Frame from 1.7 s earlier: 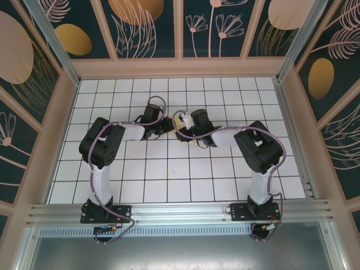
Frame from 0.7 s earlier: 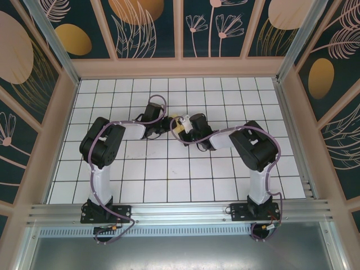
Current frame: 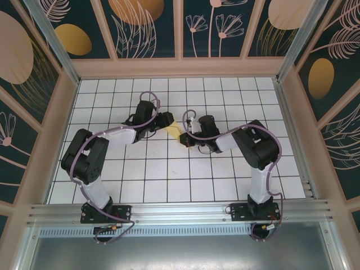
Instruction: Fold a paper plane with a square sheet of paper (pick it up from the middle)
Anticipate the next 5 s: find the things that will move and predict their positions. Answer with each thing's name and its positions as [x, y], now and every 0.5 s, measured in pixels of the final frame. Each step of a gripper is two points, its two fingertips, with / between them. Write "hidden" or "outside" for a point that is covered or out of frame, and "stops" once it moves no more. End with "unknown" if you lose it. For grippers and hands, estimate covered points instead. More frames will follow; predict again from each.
robot's left gripper: [167, 120]/[173, 118] [168, 126]/[172, 125] [170, 131]/[173, 130] [171, 132]/[174, 131] [172, 133]/[174, 132] [174, 131]/[175, 131] stops

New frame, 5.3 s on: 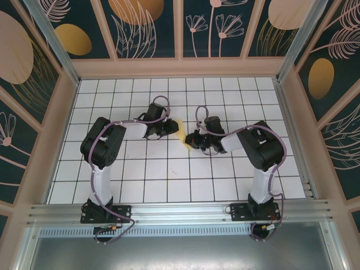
robot's left gripper: [174, 130]/[177, 129] [174, 123]/[177, 122] [175, 128]/[178, 127] [175, 127]/[177, 126] [173, 124]/[175, 123] [164, 115]/[167, 115] [179, 125]/[180, 125] [177, 130]/[178, 130] [178, 129]/[179, 128] stops

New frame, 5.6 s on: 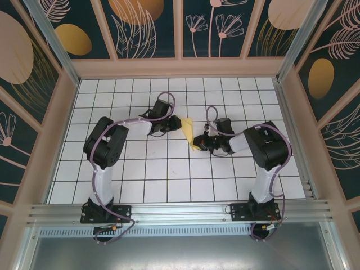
robot's left gripper: [177, 125]/[180, 125] [184, 127]/[186, 127] [186, 132]/[186, 132] stops
robot's right gripper: [191, 144]/[192, 144] [192, 143]/[192, 144] [192, 143]/[192, 144] [192, 143]/[192, 144] [192, 143]/[192, 143] [191, 144]/[192, 144] [192, 147]/[192, 147] [194, 148]/[195, 149] [187, 137]/[188, 138] [190, 145]/[190, 145] [193, 151]/[193, 152]

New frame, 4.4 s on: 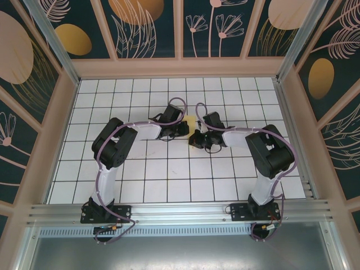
robot's left gripper: [186, 131]/[187, 131] [186, 131]/[187, 131] [186, 130]/[187, 130] [185, 130]/[187, 130] [184, 127]/[188, 127] [188, 134]/[189, 134] [189, 136]/[190, 136] [189, 134]/[190, 134] [187, 129]/[189, 129] [182, 120]/[183, 120] [179, 116]/[180, 116]

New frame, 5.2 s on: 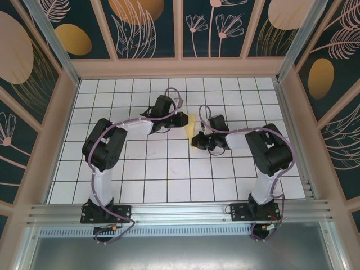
robot's left gripper: [186, 120]/[188, 120] [190, 131]/[192, 130] [187, 123]/[189, 123] [184, 118]/[186, 118] [177, 111]/[179, 111] [159, 103]/[168, 101] [153, 104]/[167, 102] [176, 116]/[190, 116] [184, 122]/[193, 122] [184, 124]/[187, 124] [183, 116]/[183, 116]
robot's right gripper: [192, 145]/[192, 145] [192, 145]/[192, 145] [192, 146]/[192, 146] [192, 146]/[192, 146] [192, 146]/[192, 146] [190, 143]/[192, 144] [197, 116]/[207, 120] [217, 123]/[233, 132] [224, 127]/[239, 138] [222, 127]/[237, 137] [220, 126]/[233, 136]

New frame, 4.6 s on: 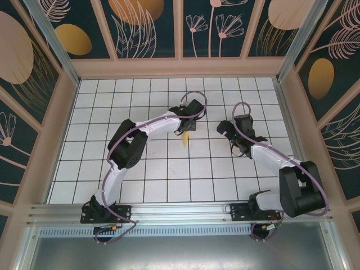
yellow paper plane: [186, 127] [190, 119] [183, 133] [180, 136] [177, 139] stops
robot's left gripper: [184, 124]/[185, 124] [184, 114]/[184, 114] [177, 129]/[177, 129] [169, 137]/[170, 137] [168, 138]/[168, 138] [166, 140]/[167, 140] [167, 139]/[167, 139] [165, 140]/[166, 139] stops
robot's right gripper: [222, 127]/[237, 137] [218, 125]/[230, 134] [202, 126]/[211, 131] [180, 131]/[187, 133] [175, 135]/[183, 137] [175, 132]/[184, 134] [179, 139]/[183, 140] [184, 141]/[187, 142] [182, 140]/[187, 141] [176, 138]/[182, 140] [175, 142]/[182, 143]

